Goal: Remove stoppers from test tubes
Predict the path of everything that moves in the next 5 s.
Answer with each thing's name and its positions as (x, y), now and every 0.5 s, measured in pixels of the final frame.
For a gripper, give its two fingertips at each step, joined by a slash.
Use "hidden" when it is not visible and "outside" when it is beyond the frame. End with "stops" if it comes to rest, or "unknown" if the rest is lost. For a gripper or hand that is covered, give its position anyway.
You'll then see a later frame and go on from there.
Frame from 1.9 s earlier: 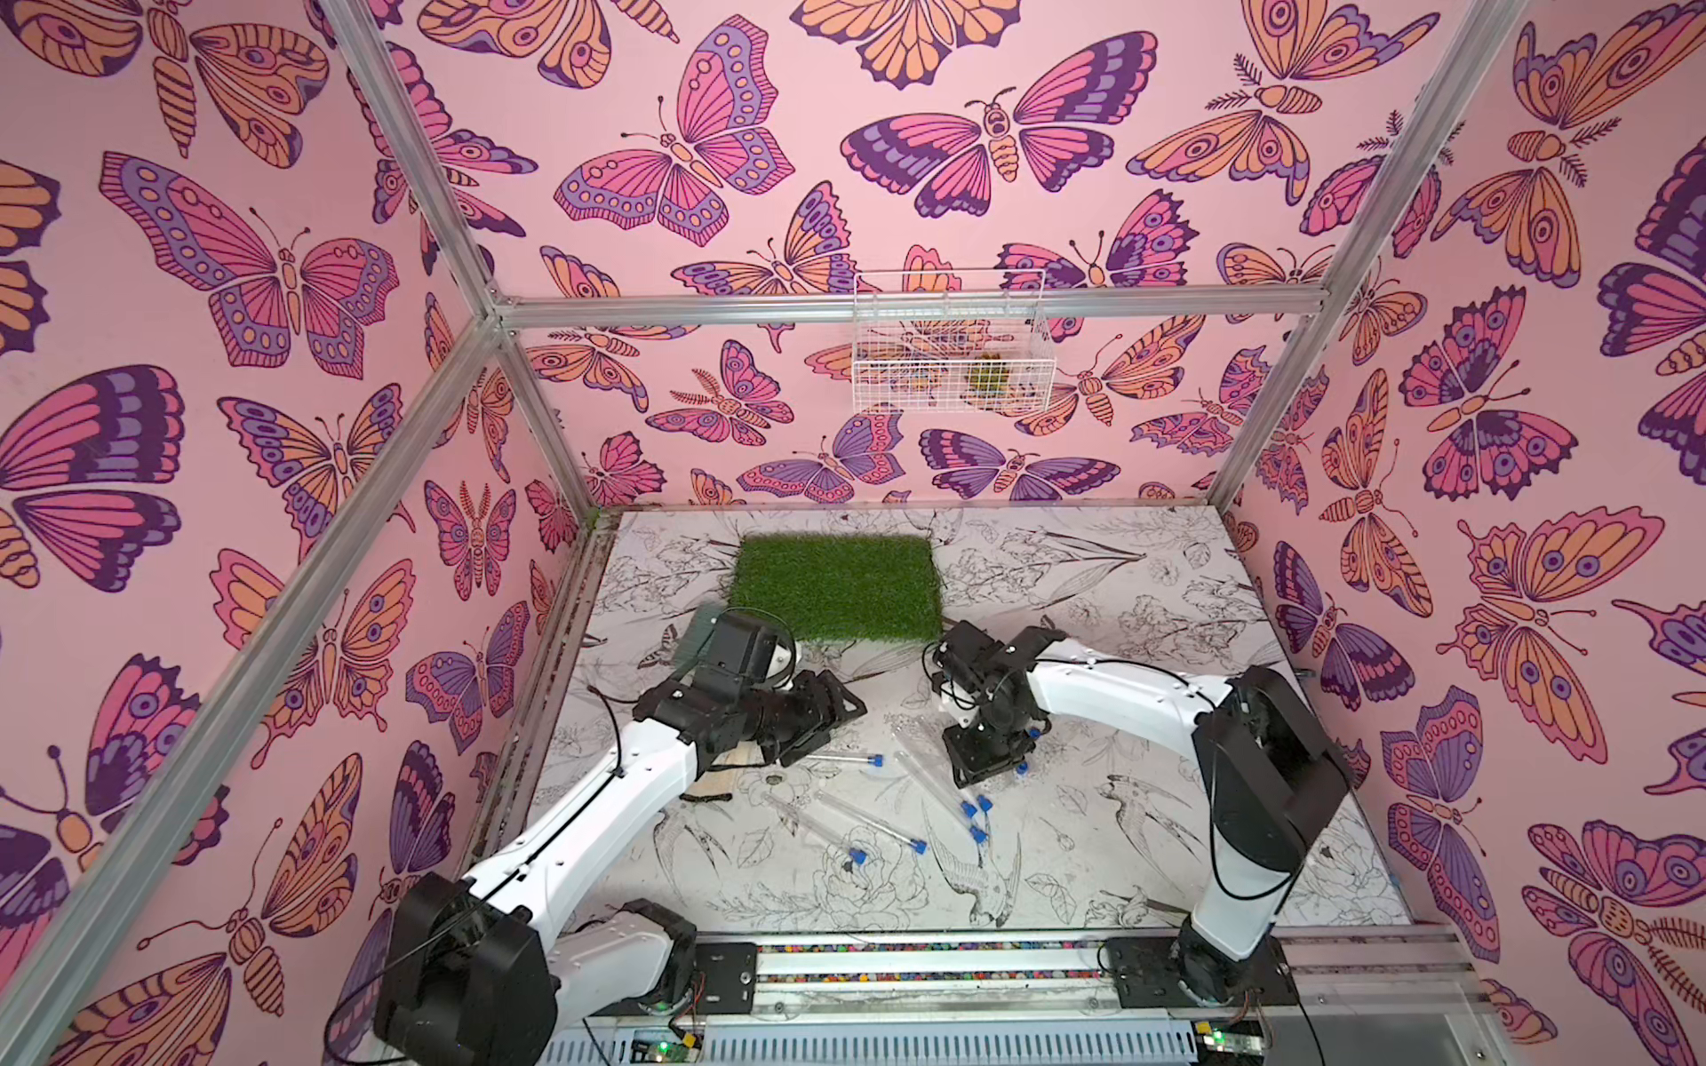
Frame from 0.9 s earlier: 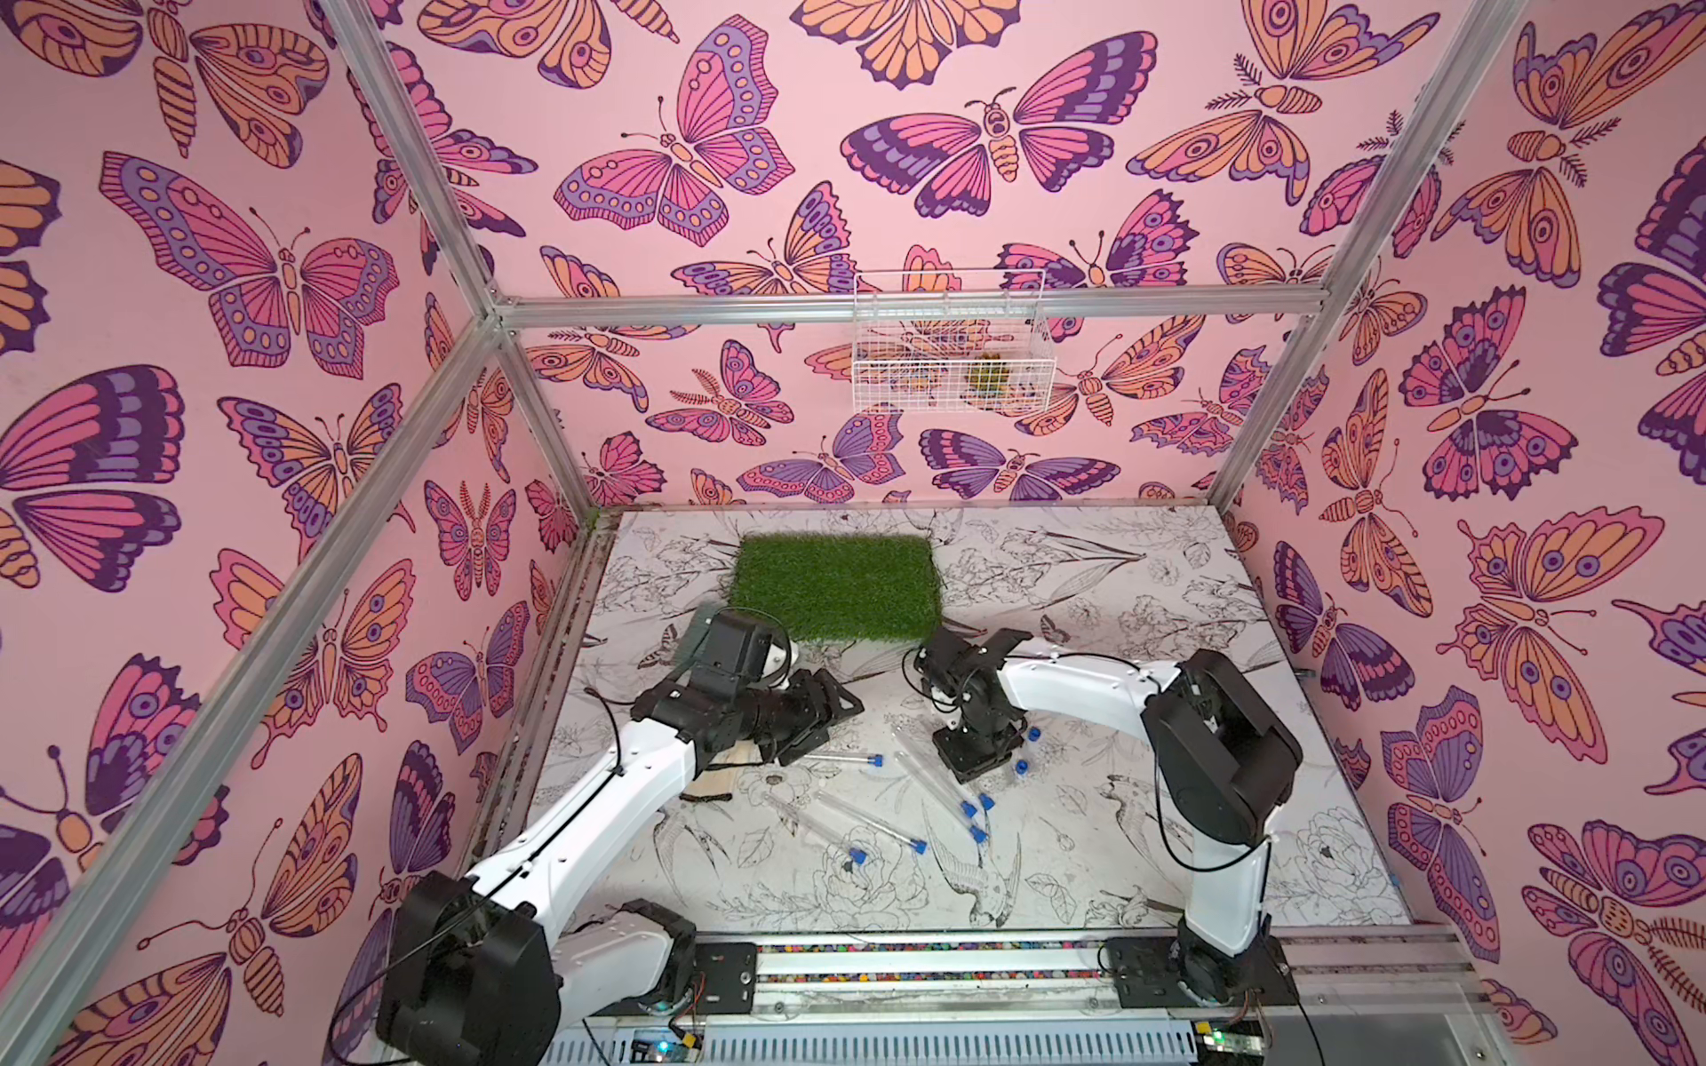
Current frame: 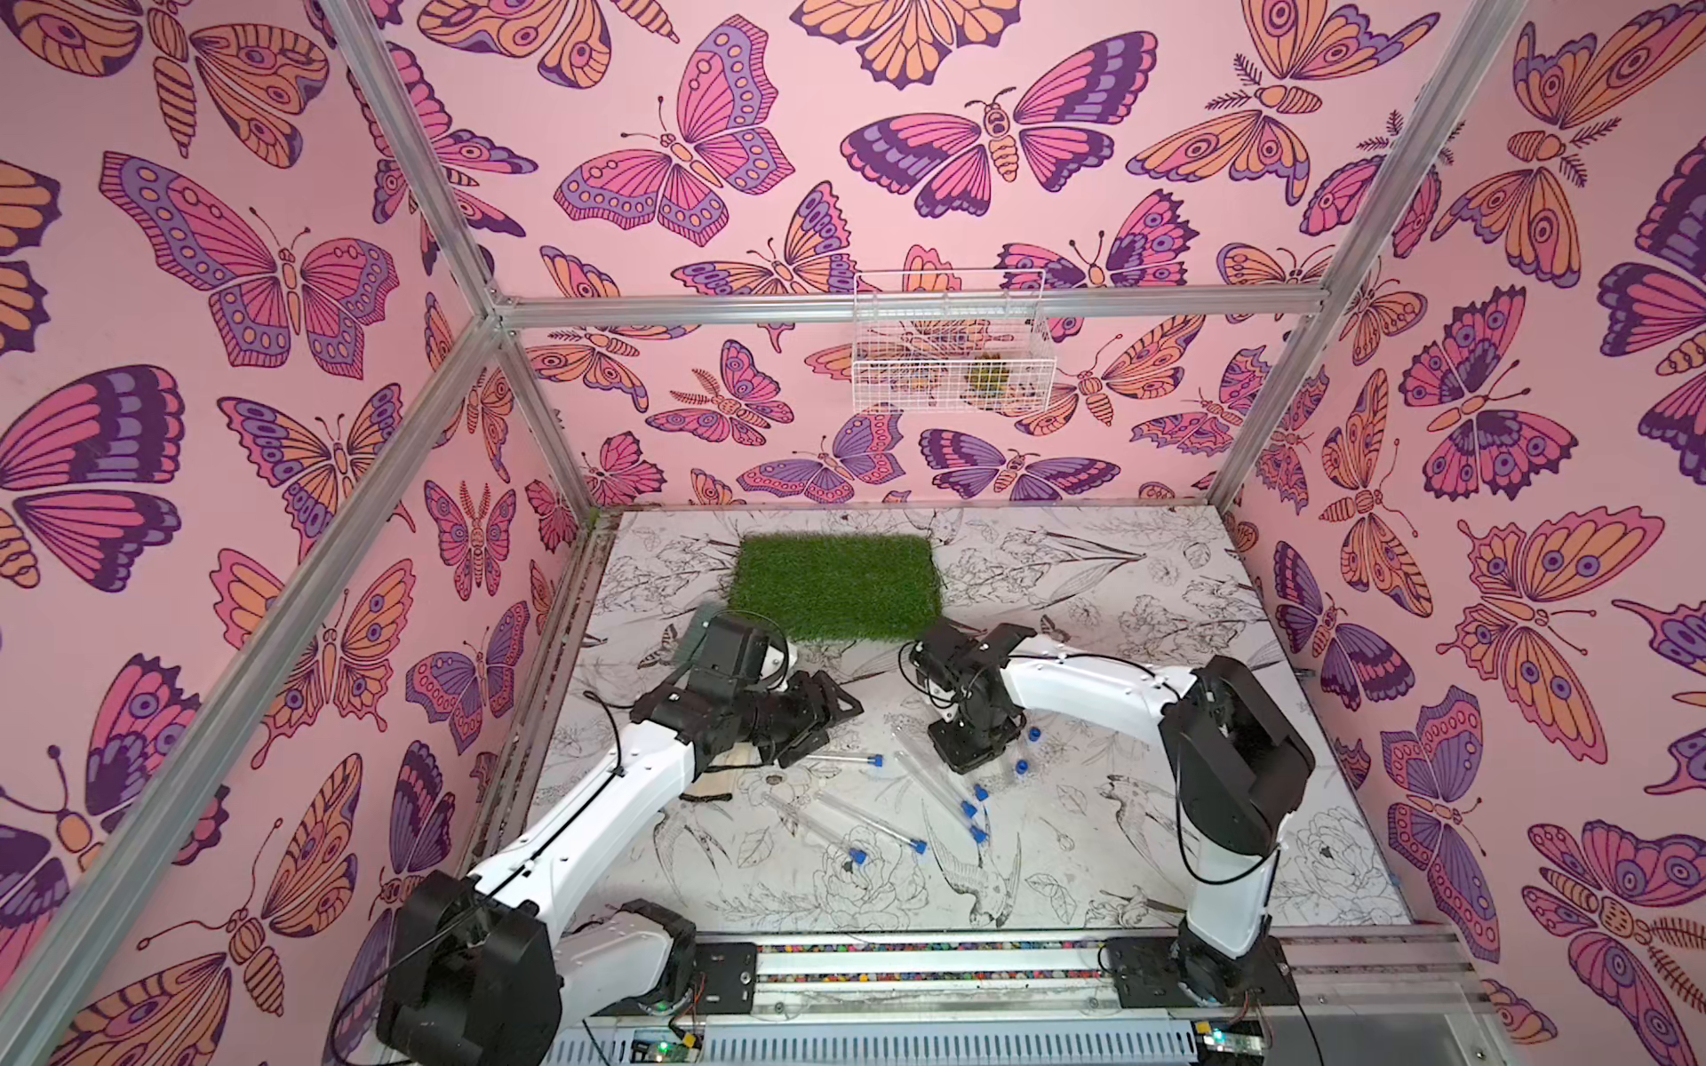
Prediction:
clear test tube: (938, 752) (946, 725) (970, 701) (941, 708) (929, 715) (920, 722) (917, 722) (912, 725) (907, 725) (896, 702) (882, 679)
blue stopper: (978, 792) (978, 770) (992, 752) (963, 756) (951, 763) (944, 770) (941, 770) (936, 773) (931, 773) (928, 742) (928, 705)
robot's left gripper: (829, 736)/(861, 708) (836, 729)/(867, 702) (855, 708)/(884, 682) (875, 701)/(901, 678) (905, 699)/(930, 681) (911, 699)/(932, 687) (914, 696)/(929, 688) (920, 693)/(926, 689) (917, 695)/(923, 692) (895, 669)/(901, 664) (876, 659)/(880, 651)
robot's right gripper: (956, 770)/(965, 765) (955, 742)/(964, 739) (973, 722)/(982, 721) (943, 717)/(950, 717) (927, 734)/(933, 733) (920, 735)/(926, 734) (918, 735)/(923, 734) (917, 735)/(923, 734) (919, 723)/(941, 720) (961, 681)/(988, 681) (960, 681)/(985, 687)

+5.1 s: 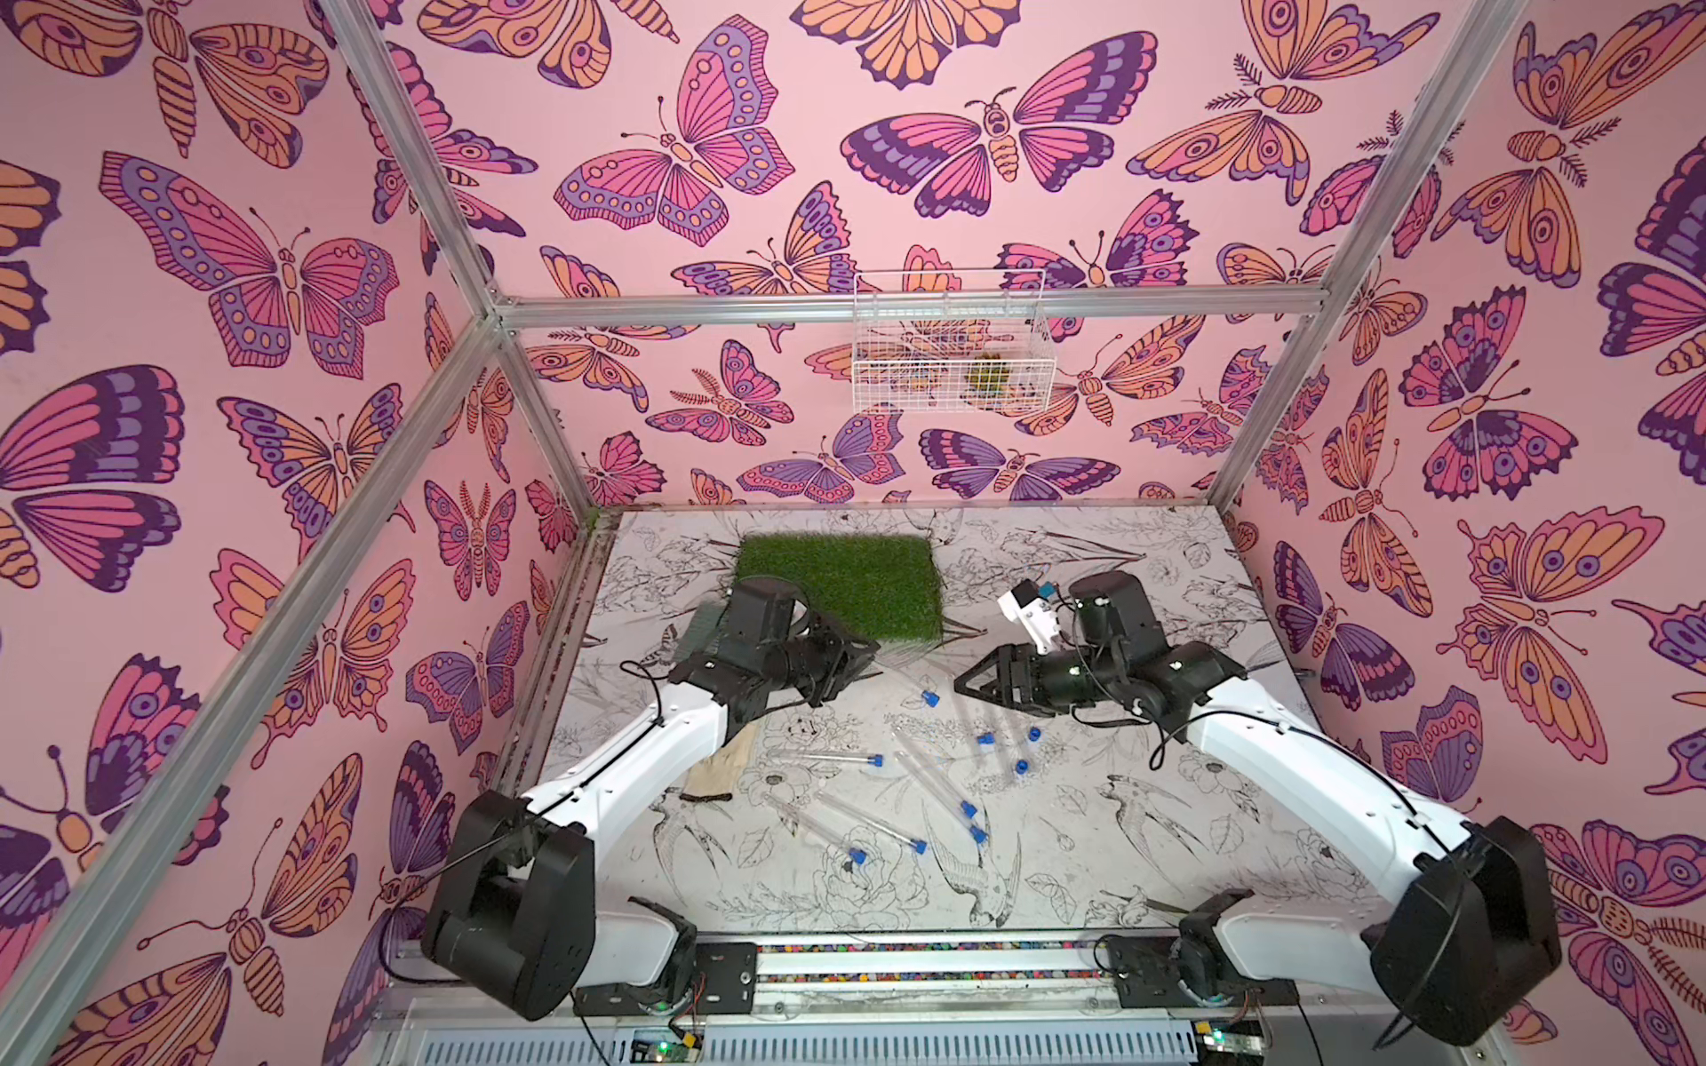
robot's right gripper: (956, 685)/(981, 692) (936, 685)/(954, 696) (925, 683)/(936, 691) stops

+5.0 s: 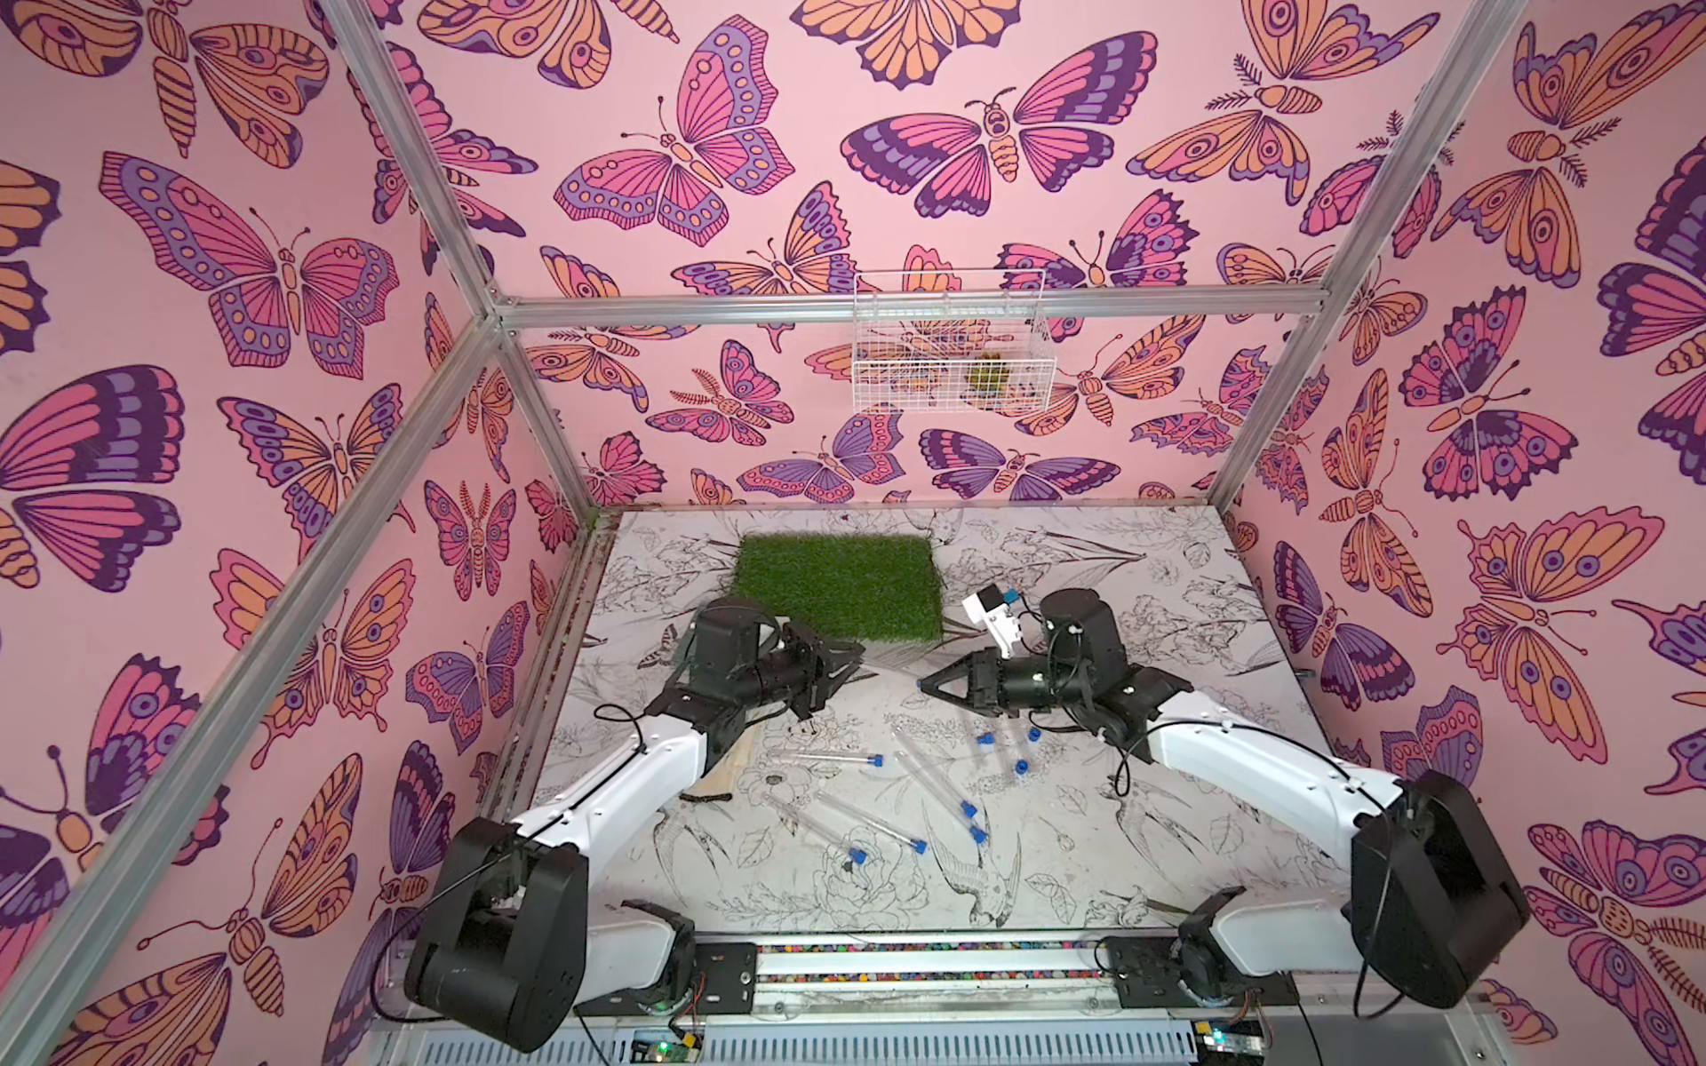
clear test tube: (861, 664) (837, 658) (858, 677) (881, 695) (903, 712) (925, 730) (930, 736) stops
robot's left gripper: (858, 657)/(860, 649) (821, 652)/(823, 644) (855, 674)/(861, 667) (914, 698)/(921, 693) (921, 713)/(928, 709) (926, 721)/(934, 716) (925, 724)/(940, 717) (923, 725)/(942, 715) (906, 723)/(930, 711) (881, 753)/(906, 741) (869, 767)/(892, 755)
robot's right gripper: (925, 685)/(928, 687) (948, 682)/(951, 684) (974, 689)/(980, 690) (974, 749)/(981, 749) (958, 757)/(965, 756) (955, 765)/(965, 764) (951, 765)/(967, 764) (948, 754)/(975, 751) (961, 762)/(985, 757) (966, 810)/(984, 801) (955, 813)/(972, 804)

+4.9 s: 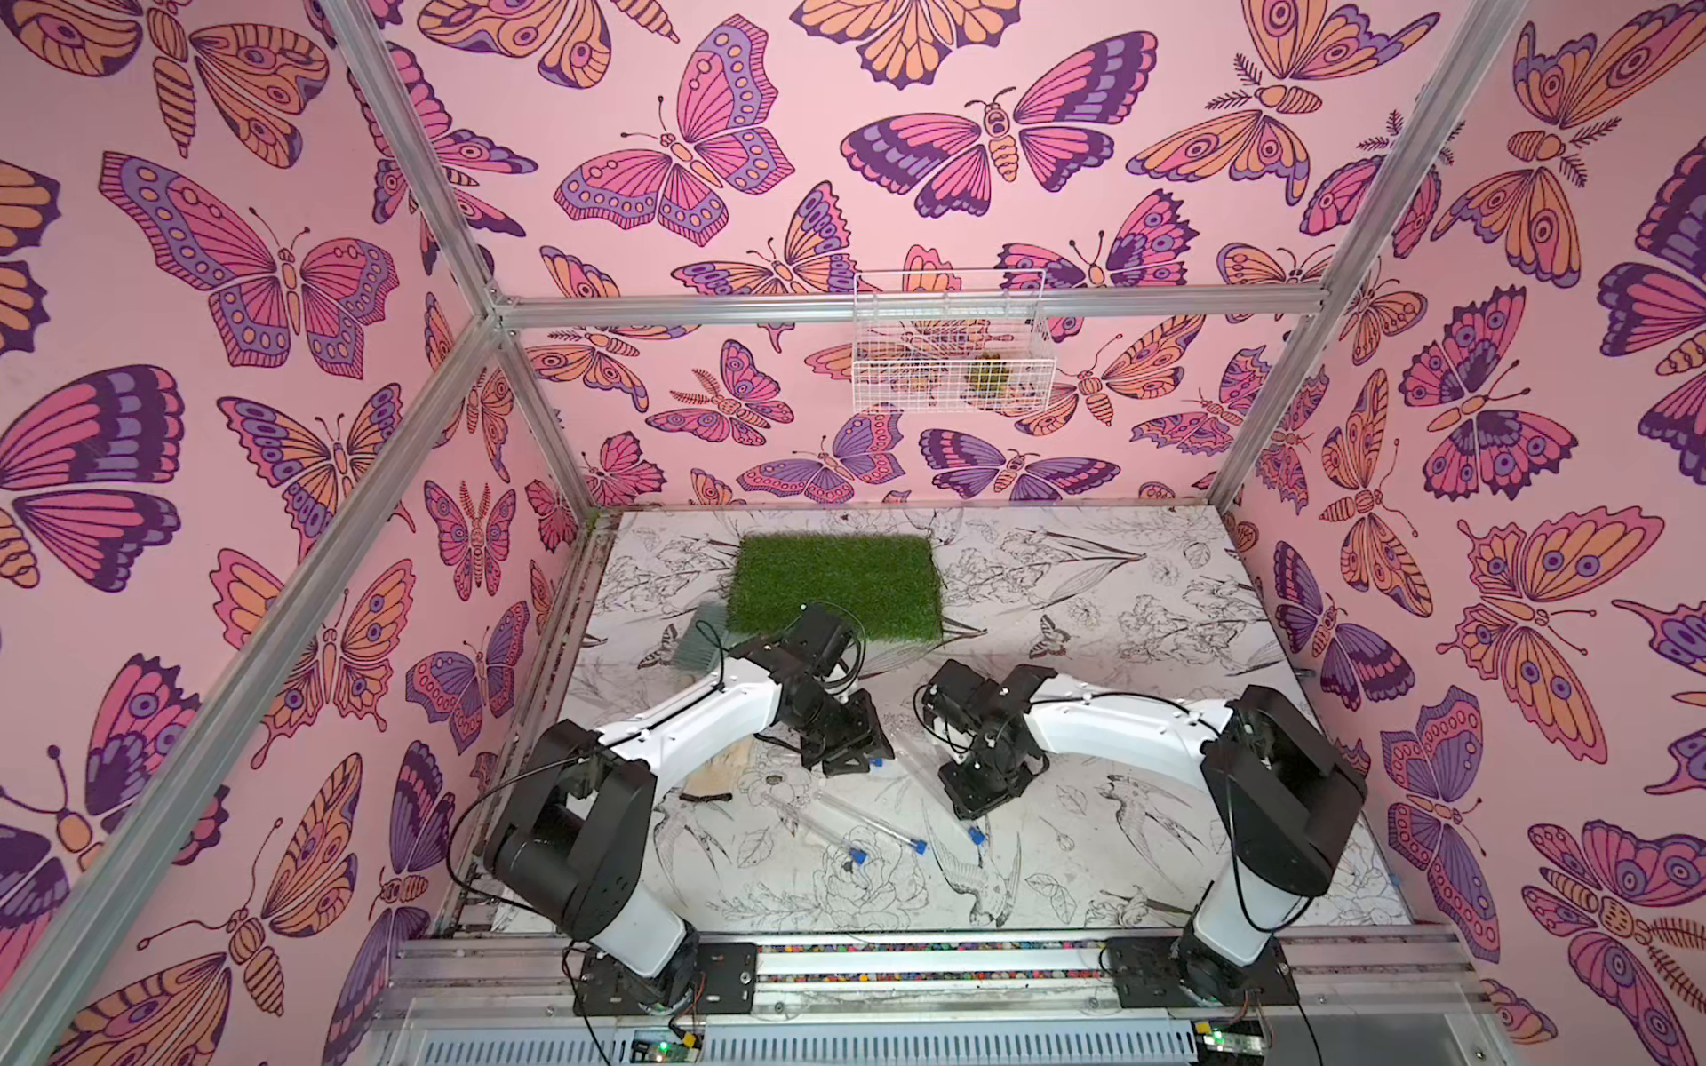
clear test tube: (928, 770) (928, 770) (928, 770) (928, 770) (927, 765) (925, 757) (912, 741) (901, 733) (901, 733) (893, 712) (883, 684)
blue stopper: hidden (968, 810) (968, 810) (968, 810) hidden hidden (941, 786) (928, 781) (925, 781) (928, 753) (930, 716)
robot's left gripper: (871, 767)/(894, 755) (862, 768)/(884, 756) (860, 772)/(882, 759) (860, 776)/(882, 763) (858, 775)/(880, 761) (838, 752)/(880, 727) (853, 706)/(894, 684) (874, 696)/(897, 682) (889, 686)/(894, 682) (884, 681)/(888, 677) (861, 658)/(865, 650)
robot's right gripper: (958, 816)/(975, 807) (952, 805)/(968, 796) (953, 803)/(968, 794) (953, 803)/(968, 794) (950, 811)/(961, 803) (944, 795)/(953, 789) (924, 777)/(932, 772) (912, 770)/(918, 766) (912, 770)/(918, 765) (929, 730)/(957, 716) (952, 702)/(981, 703)

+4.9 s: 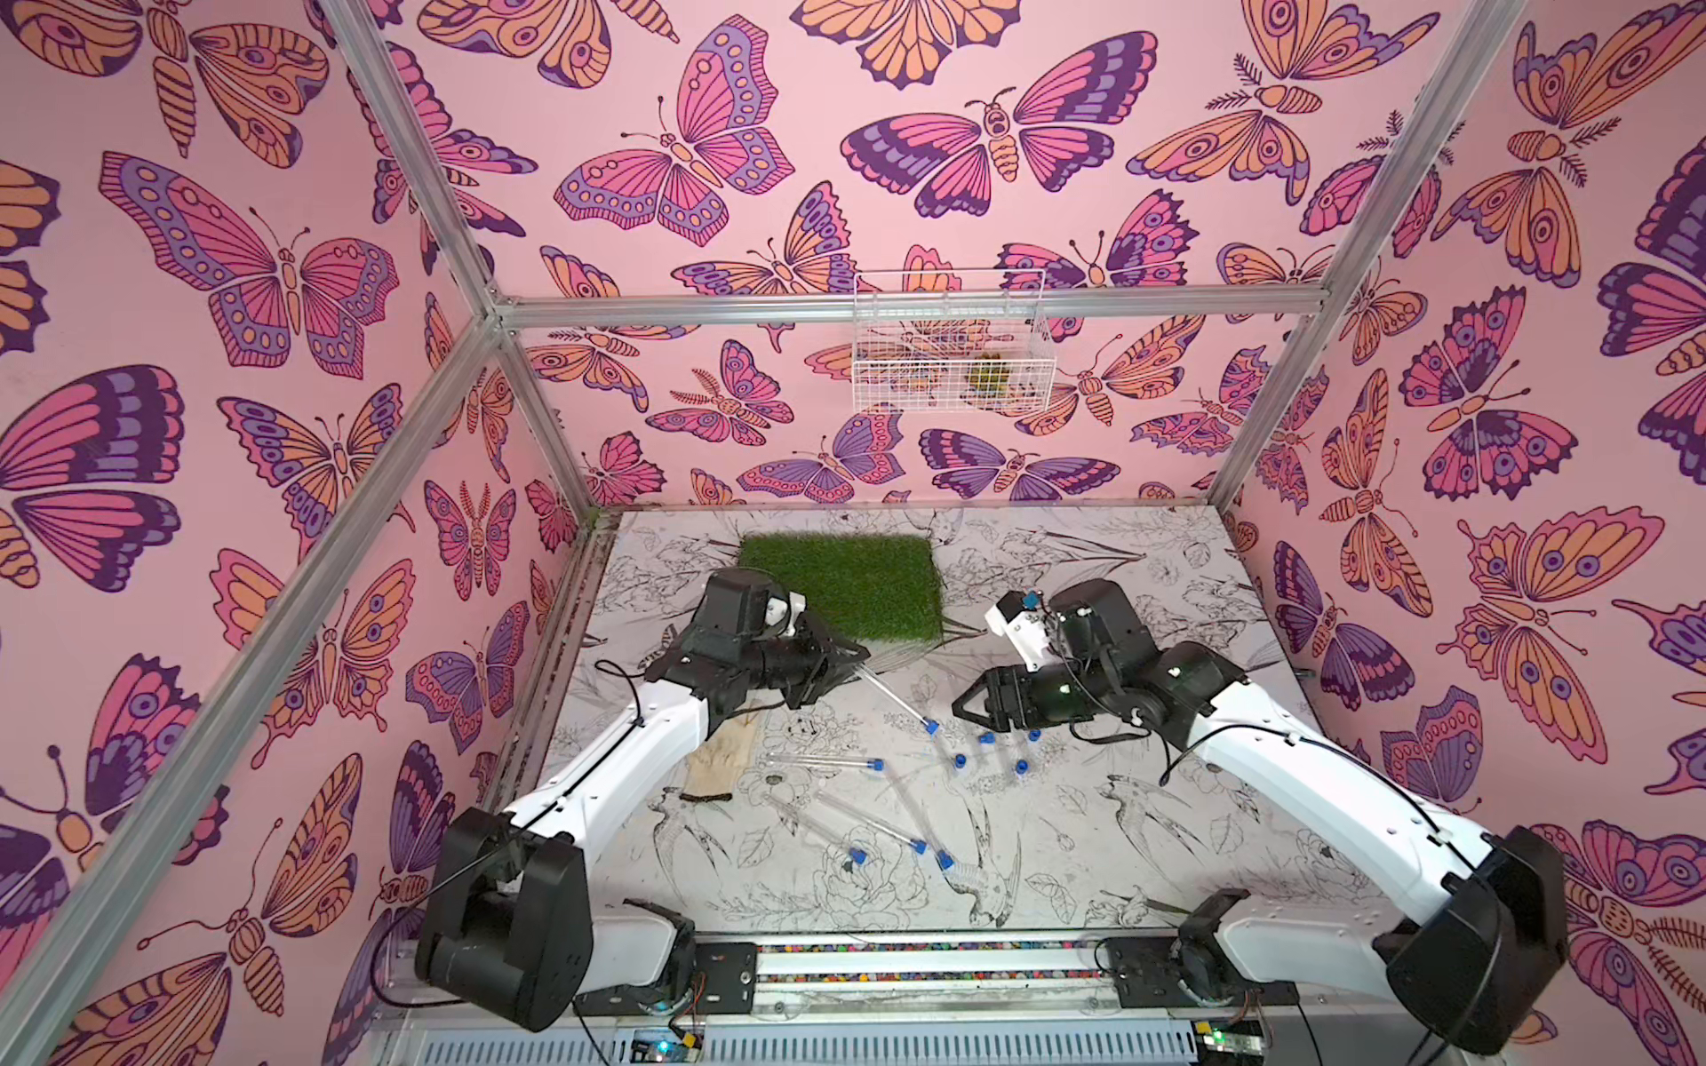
clear test tube: (885, 690) (877, 658) (877, 648) (875, 644) (874, 644) (873, 651) (852, 654) (852, 671) (873, 701) (897, 729) (913, 743)
blue stopper: (930, 725) (930, 682) (930, 672) hidden hidden hidden hidden hidden hidden hidden hidden
robot's left gripper: (864, 661)/(868, 654) (853, 640)/(855, 632) (853, 630)/(854, 622) (853, 628)/(854, 620) (853, 629)/(854, 621) (852, 638)/(852, 630) (816, 632)/(816, 624) (815, 664)/(818, 657) (871, 710)/(878, 705) (896, 724)/(903, 720) (909, 739)/(916, 735)
robot's right gripper: (955, 708)/(985, 706) (935, 689)/(955, 701) (928, 671)/(937, 682) (928, 665)/(933, 672) (928, 665)/(930, 669) (930, 672)/(932, 676) (941, 674)/(943, 678) (954, 678)/(960, 680) (946, 784)/(955, 782) (956, 798)/(965, 795) (952, 807)/(961, 804)

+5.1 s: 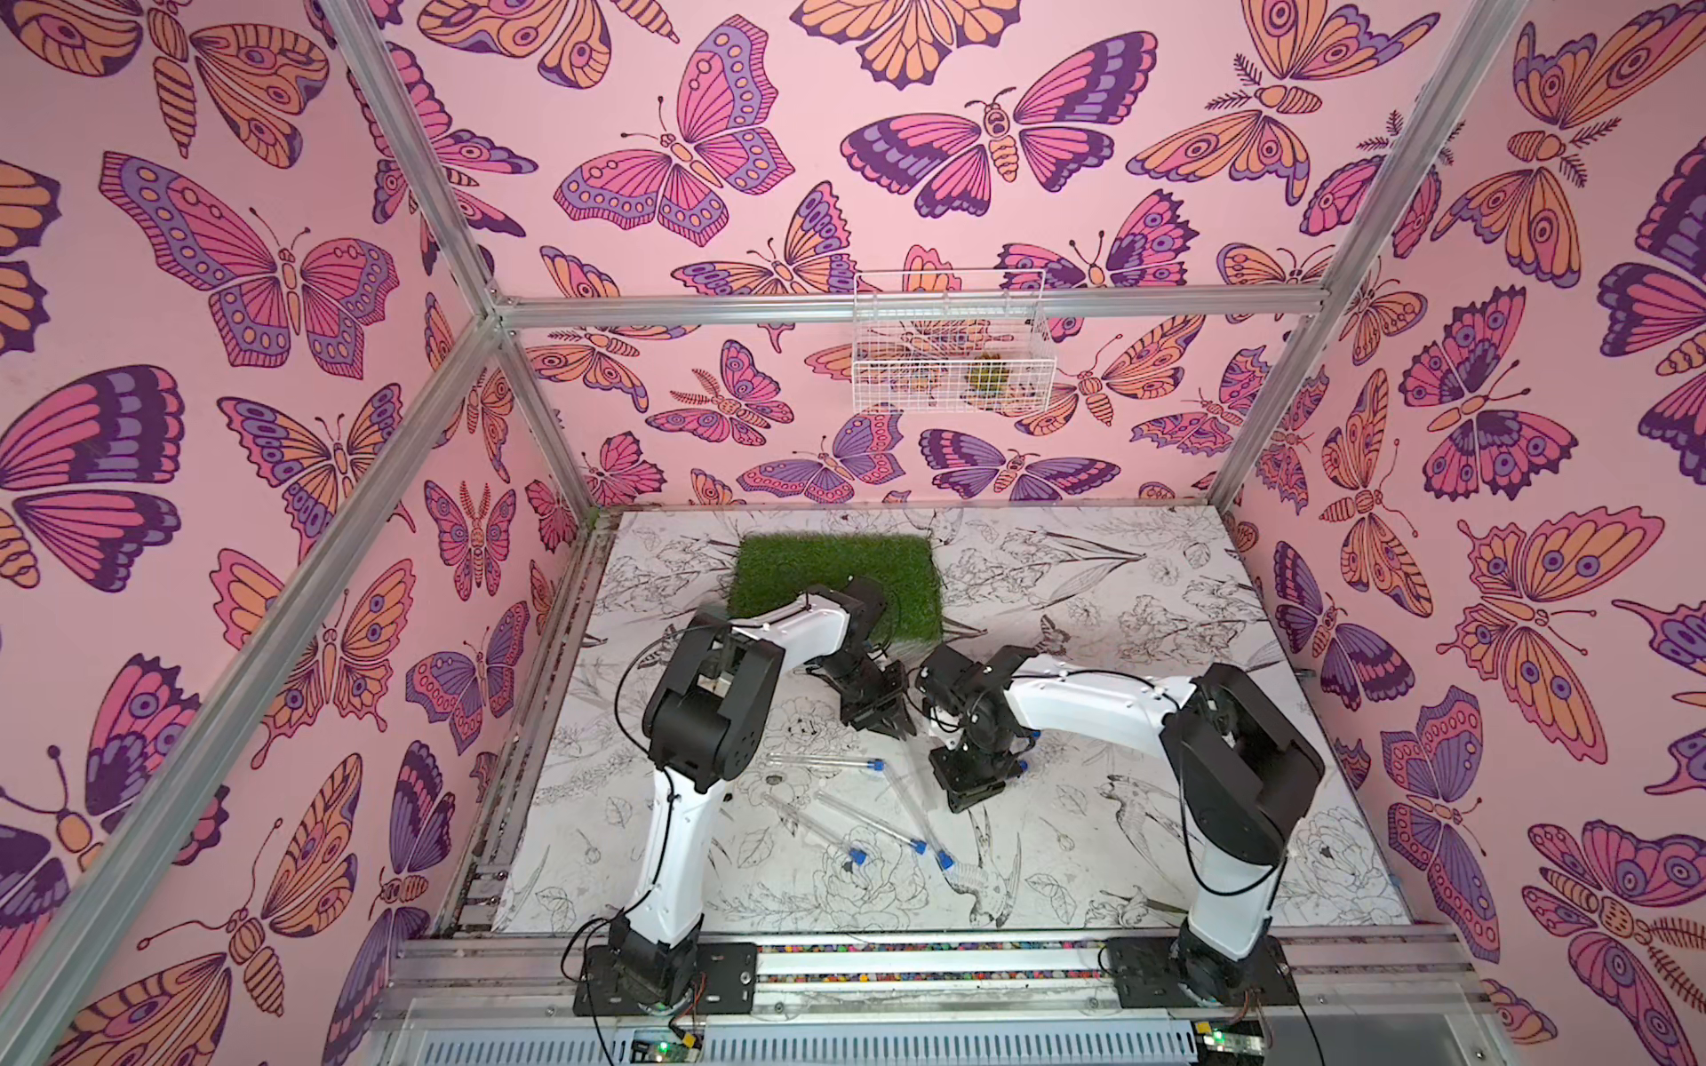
clear test tube: (914, 744) (921, 749) (925, 751) (932, 761) (955, 795) (971, 818) (978, 833) stops
blue stopper: hidden hidden (944, 797) (954, 794) (999, 814) (1008, 853) (1003, 881) stops
robot's left gripper: (910, 739)/(917, 735) (917, 742)/(925, 738) (920, 742)/(926, 738) (920, 744)/(931, 738) (917, 752)/(935, 741) (896, 756)/(920, 743) (865, 762)/(892, 748) (811, 794)/(842, 776) (795, 808)/(825, 787) stops
robot's right gripper: (952, 809)/(961, 806) (940, 804)/(959, 798) (935, 784)/(959, 778) (949, 770)/(978, 764) (957, 771)/(989, 764) (969, 782)/(1002, 775) (971, 798)/(1007, 791) (934, 817)/(963, 802) (901, 834)/(929, 817) (910, 821)/(932, 806) (919, 824)/(937, 812)

